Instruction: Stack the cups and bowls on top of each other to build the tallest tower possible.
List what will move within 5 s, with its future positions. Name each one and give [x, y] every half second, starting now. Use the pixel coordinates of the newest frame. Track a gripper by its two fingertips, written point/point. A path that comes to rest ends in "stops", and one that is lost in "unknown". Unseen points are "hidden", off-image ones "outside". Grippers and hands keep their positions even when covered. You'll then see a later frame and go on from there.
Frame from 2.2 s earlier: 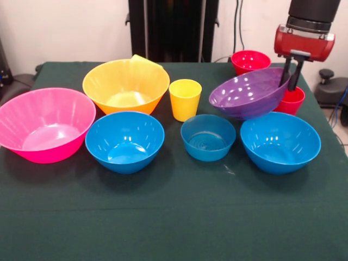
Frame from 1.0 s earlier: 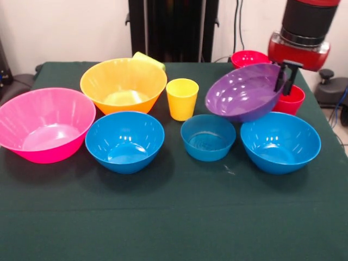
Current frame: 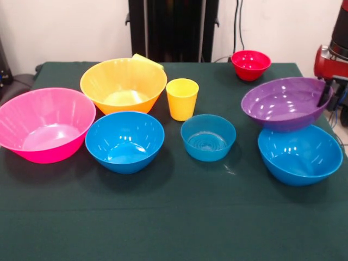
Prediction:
purple bowl: [287, 104] [290, 110] [294, 116] [301, 120] [303, 127] [298, 135] [301, 140] [309, 141] [311, 144] [308, 144] [307, 144]
blue bowl: [300, 154] [308, 157] [312, 159] [312, 159] [310, 158] [305, 156] [302, 154] [306, 155] [308, 156] [305, 156] [304, 156]
gripper: [330, 111]/[330, 111] [334, 115]/[334, 115] [343, 118]/[343, 118] outside outside [341, 141]/[341, 141] outside outside outside/[337, 144] outside/[334, 144] outside/[338, 144]

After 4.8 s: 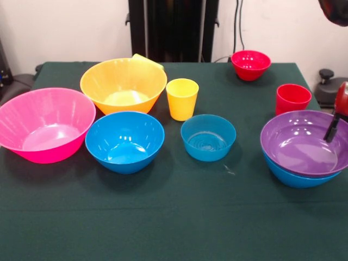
gripper: outside/[335, 144] outside/[345, 144] outside outside outside outside/[336, 100] outside/[330, 100] outside/[326, 101] [327, 111]/[302, 102] [302, 119]/[279, 110] [293, 133]/[272, 124]

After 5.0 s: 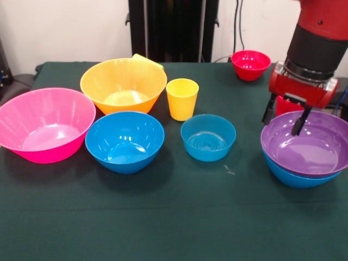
gripper: [293, 134]/[271, 125] [287, 140]/[267, 132] [286, 141]/[266, 133] [292, 138]/[271, 130] [294, 133]/[272, 125] [286, 133]/[264, 124] [276, 131]/[255, 122] [266, 132]/[246, 124] [267, 144]/[246, 136] [274, 152]/[253, 146] [282, 152]/[261, 147]

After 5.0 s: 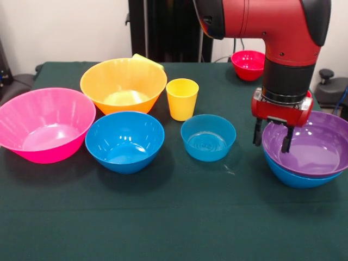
purple bowl: [309, 144] [310, 144] [310, 144] [310, 144] [311, 145] [316, 148] [317, 148] [316, 148] [290, 152] [258, 156] [245, 157]
blue bowl: [306, 156] [307, 157] [307, 157] [306, 157] [307, 158] [312, 160] [312, 160] [311, 160] [283, 163] [252, 166] [240, 167]
gripper: [280, 152]/[260, 146] [284, 153]/[263, 148] [283, 155]/[262, 150] [282, 156]/[262, 151] [280, 158]/[260, 154] [280, 158]/[270, 157] [281, 158]/[271, 157] [280, 158]/[271, 157] [268, 160]/[259, 158] [226, 162]/[218, 160] [210, 161]/[202, 160]

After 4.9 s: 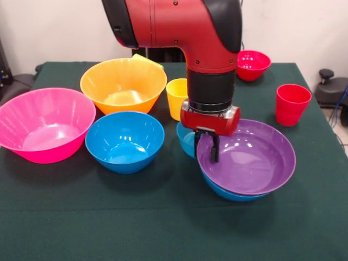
gripper: [210, 162]/[203, 160] [211, 161]/[202, 159] [214, 162]/[194, 158] [213, 161]/[193, 157] [216, 152]/[195, 148] [219, 140]/[197, 136] [223, 127]/[202, 123] [240, 114]/[218, 111] [252, 95]/[230, 94] [266, 84]/[243, 86] [265, 89]/[243, 93]

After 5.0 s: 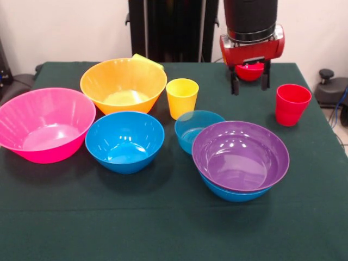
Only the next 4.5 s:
gripper: [265, 89]/[243, 93] [251, 92]/[230, 95] [237, 97]/[217, 100] [213, 107]/[194, 112] [208, 112]/[191, 118] [211, 112]/[194, 118] [204, 104]/[186, 109] [189, 100]/[171, 104] [175, 101]/[157, 102] [160, 103]/[142, 101]

